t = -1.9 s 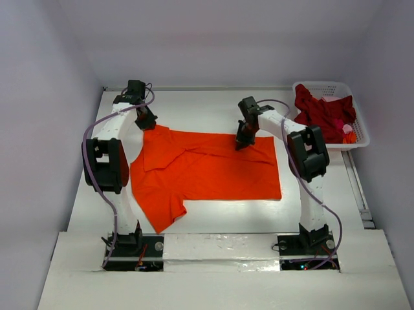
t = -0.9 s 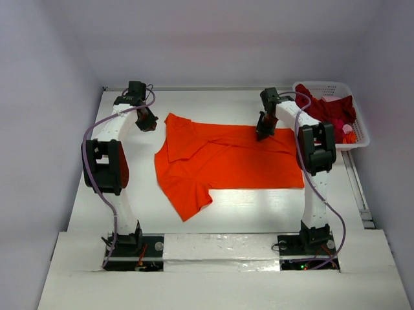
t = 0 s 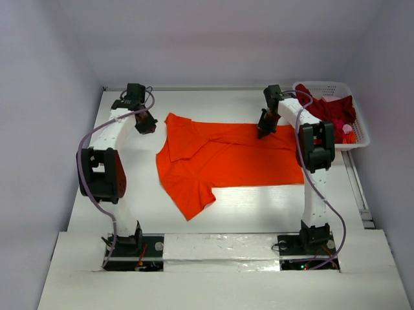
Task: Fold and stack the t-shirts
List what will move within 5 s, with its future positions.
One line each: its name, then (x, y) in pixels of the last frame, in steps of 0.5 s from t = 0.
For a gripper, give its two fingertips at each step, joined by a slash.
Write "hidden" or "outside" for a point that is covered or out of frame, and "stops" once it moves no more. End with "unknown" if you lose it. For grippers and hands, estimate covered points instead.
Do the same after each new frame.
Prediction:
robot's left gripper: (153, 131)/(153, 131) (144, 123)/(145, 123) (138, 137)/(152, 126) (167, 174)/(176, 167) (171, 199)/(177, 195) (186, 209)/(191, 206) (186, 216)/(195, 210) (187, 219)/(195, 215) (186, 216)/(193, 212) (189, 218)/(195, 215) (190, 217)/(196, 214)
robot's right gripper: (260, 137)/(260, 137) (249, 132)/(265, 139) (253, 111)/(272, 119) (264, 141)/(283, 147) (269, 161)/(286, 171) (274, 158)/(289, 171) (277, 154)/(292, 168) (279, 151)/(294, 165) (280, 149)/(294, 163) stops

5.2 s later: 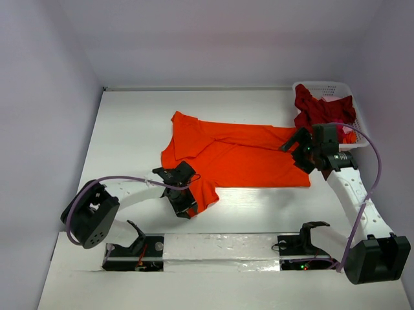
robot's left gripper: (190, 216)/(195, 213) (183, 217)/(189, 214) (185, 216)/(191, 213) (189, 215)/(190, 214) (189, 213)/(189, 212) (191, 204)/(191, 204) (193, 196)/(194, 196) (197, 188)/(197, 188) (197, 183)/(197, 183) (196, 180)/(196, 180) (194, 177)/(194, 177)
robot's right gripper: (279, 148)/(294, 162) (279, 147)/(293, 161) (278, 147)/(293, 161) (279, 147)/(293, 161) (281, 150)/(295, 164) (283, 164)/(295, 181) (287, 173)/(295, 190) (304, 167)/(310, 185) (307, 172)/(310, 191) (306, 173)/(308, 191) (303, 176)/(305, 194)

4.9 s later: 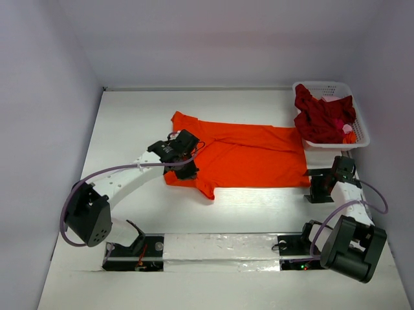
robot's left gripper: (194, 177)/(194, 177) (192, 176)/(193, 176) (192, 175)/(192, 175) (191, 175)/(192, 175) (191, 175)/(192, 175) (191, 175)/(192, 175) (191, 175)/(192, 175) (191, 174)/(192, 174) (190, 171)/(191, 171) (181, 162)/(182, 162) (180, 160)/(181, 160)
robot's right gripper: (304, 176)/(305, 194) (306, 176)/(307, 194) (312, 177)/(312, 192) (310, 173)/(312, 188) (309, 176)/(311, 187) (308, 178)/(309, 189) (305, 178)/(307, 186) (307, 184)/(307, 185) (307, 185)/(307, 185) (310, 185)/(310, 185) (304, 184)/(304, 184)

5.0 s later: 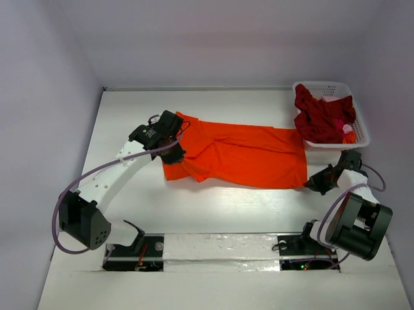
robot's left gripper: (180, 160)/(181, 160) (176, 160)/(176, 160) (171, 147)/(171, 147) (172, 145)/(172, 145) (169, 149)/(170, 148) (165, 155)/(166, 154) (163, 157)/(164, 157) (167, 146)/(168, 146) (170, 142)/(171, 142) (170, 136)/(170, 136) (171, 136)/(171, 136)
robot's right gripper: (304, 184)/(304, 184) (296, 166)/(296, 166) (292, 160)/(292, 160) (296, 156)/(296, 156) (300, 166)/(300, 166) (305, 174)/(305, 174) (305, 180)/(305, 180) (305, 184)/(305, 184) (305, 181)/(305, 181) (304, 177)/(304, 177) (306, 172)/(306, 172)

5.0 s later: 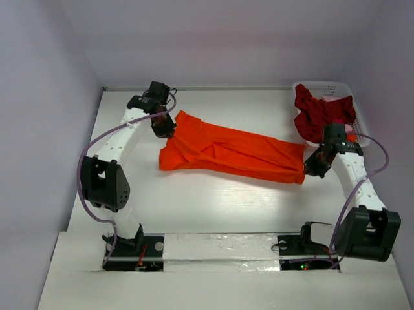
robot's left gripper: (171, 136)/(171, 136) (171, 135)/(171, 134) (172, 133)/(173, 132) (174, 132)/(174, 131) (175, 130)/(176, 129) (176, 128)/(176, 128) (178, 130)/(178, 130) (179, 126)/(180, 126) stops
robot's right gripper: (306, 172)/(306, 172) (305, 170)/(305, 170) (304, 168)/(304, 168) (304, 164)/(304, 164) (304, 162)/(304, 162) (304, 161)/(304, 161) (304, 162)/(304, 162) (304, 161)/(304, 161) (304, 158)/(304, 158) (297, 153)/(312, 163) (287, 149)/(301, 157)

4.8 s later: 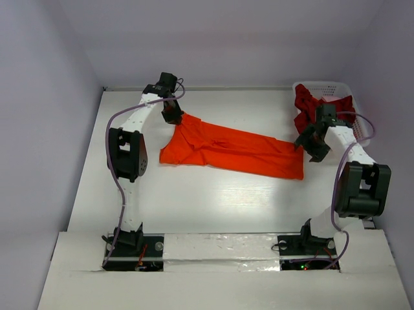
robot's left gripper: (179, 124)/(179, 123) (178, 122)/(179, 121) (167, 126)/(181, 117) (160, 133)/(174, 124) (160, 134)/(174, 125) (160, 136)/(174, 127) stops
robot's right gripper: (296, 150)/(310, 160) (270, 148)/(282, 153) (222, 150)/(231, 150) (197, 153)/(205, 151) (187, 149)/(195, 147) (194, 147)/(202, 145) (195, 143)/(203, 141) (193, 145)/(201, 143) (196, 147)/(200, 146) (198, 145)/(198, 145) (203, 136)/(203, 136)

